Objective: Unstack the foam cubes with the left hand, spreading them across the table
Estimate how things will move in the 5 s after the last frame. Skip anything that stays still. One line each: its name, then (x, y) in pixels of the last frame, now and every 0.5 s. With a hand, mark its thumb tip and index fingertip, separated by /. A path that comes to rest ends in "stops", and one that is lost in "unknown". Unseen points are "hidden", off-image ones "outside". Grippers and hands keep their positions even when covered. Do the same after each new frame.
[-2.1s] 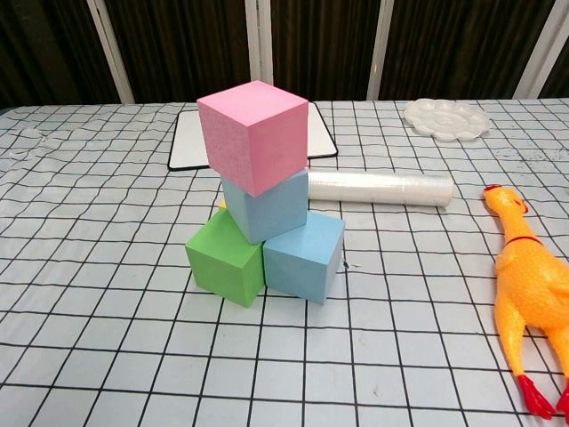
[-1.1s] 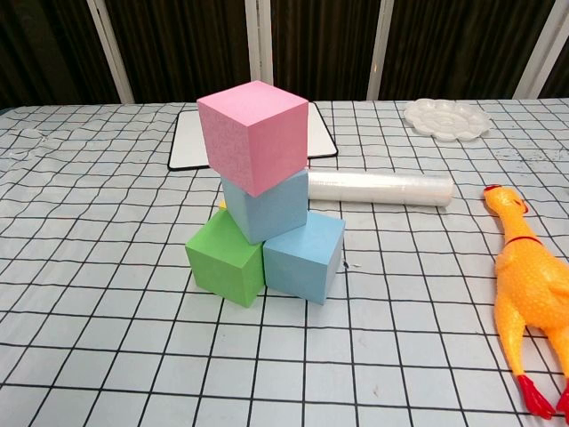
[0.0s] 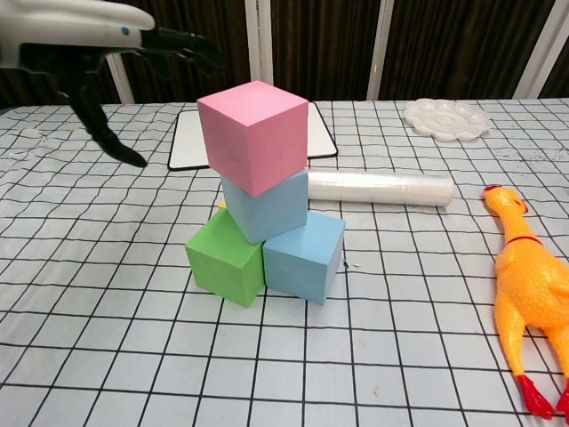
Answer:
pink foam cube: (255, 137) (255, 137) (260, 133) (203, 41) (58, 82) (100, 127) (87, 146) (68, 150) stops
five-fingered robot hand: (145, 165)/(222, 66) (236, 174)/(315, 68) (261, 166)/(310, 85) (205, 77)/(251, 0) (67, 118)/(104, 55) (104, 156)/(138, 93) (112, 173)/(150, 103) (140, 184)/(188, 97) (126, 219)/(197, 126) (133, 238)/(207, 142) (204, 234)/(270, 131)

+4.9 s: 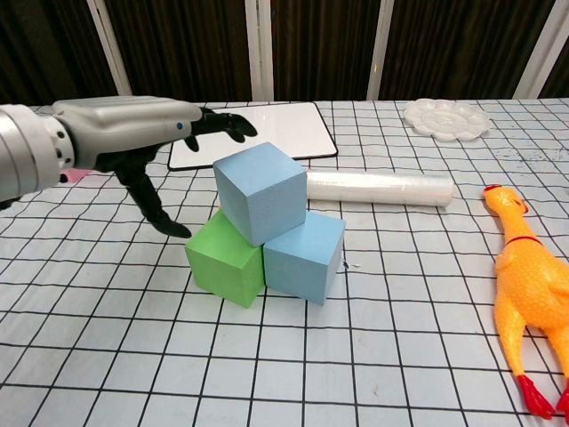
light blue foam cube: (260, 192) (267, 192) (266, 195) (253, 122) (145, 138) (124, 178) (135, 197) stops
green foam cube: (230, 256) (230, 256) (230, 256) (230, 256) (230, 256) (230, 256) (230, 256) (230, 256) (230, 256) (253, 263) (255, 265)
light blue foam cube: (304, 254) (309, 253) (309, 253) (309, 253) (309, 253) (309, 253) (309, 253) (309, 253) (309, 253) (347, 253) (350, 252)
yellow foam cube: (258, 214) (258, 214) (258, 214) (258, 214) (258, 214) (258, 214) (258, 214) (258, 214) (258, 214) (304, 213) (317, 214)
five-fingered robot hand: (189, 236)/(256, 134) (262, 225)/(326, 119) (269, 236)/(322, 156) (267, 163)/(309, 86) (152, 175)/(196, 110) (122, 202)/(172, 134) (134, 209)/(196, 123) (136, 216)/(211, 119) (137, 294)/(217, 209) (205, 301)/(272, 215) (226, 300)/(293, 222)

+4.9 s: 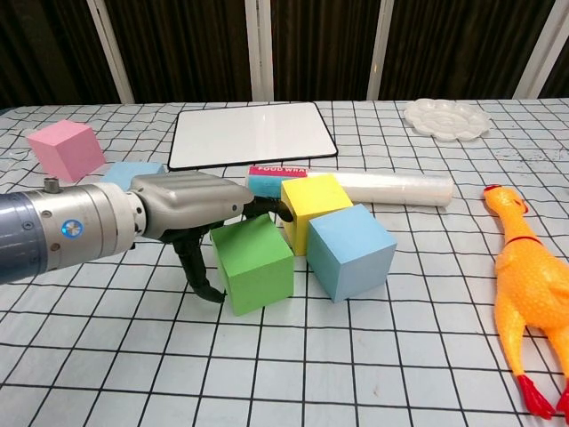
green foam cube: (253, 263) (260, 274) (242, 267) (233, 236) (228, 153) (244, 120) (249, 117) stops
light blue foam cube: (350, 252) (350, 252) (350, 252) (350, 252) (350, 252) (350, 252) (350, 252) (350, 252) (350, 252) (355, 255) (360, 261)
yellow foam cube: (317, 213) (320, 215) (320, 215) (320, 215) (320, 215) (320, 215) (320, 215) (320, 215) (320, 215) (321, 218) (311, 226)
five-fingered robot hand: (223, 300)/(292, 220) (236, 301)/(296, 230) (218, 289)/(273, 227) (210, 258)/(262, 197) (208, 176)/(254, 117) (214, 137)/(260, 68) (219, 136)/(265, 50) (231, 155)/(276, 53) (278, 224)/(335, 135) (309, 259)/(372, 178) (309, 263)/(370, 188)

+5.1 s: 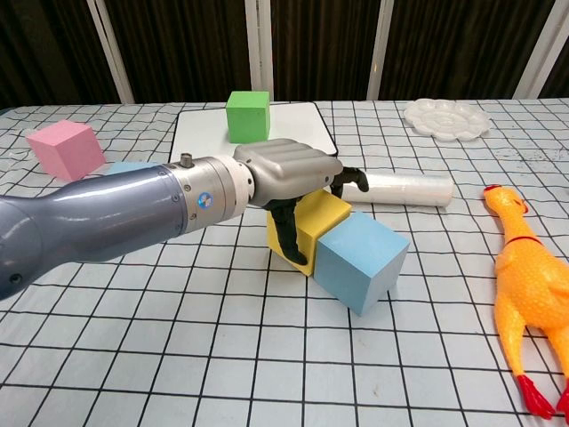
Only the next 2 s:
yellow foam cube: (308, 228) (254, 206) (195, 248) (201, 247) (201, 247)
five-fingered robot hand: (306, 262)/(366, 189) (250, 241)/(317, 170) (173, 263)/(258, 194) (179, 249)/(278, 158) outside

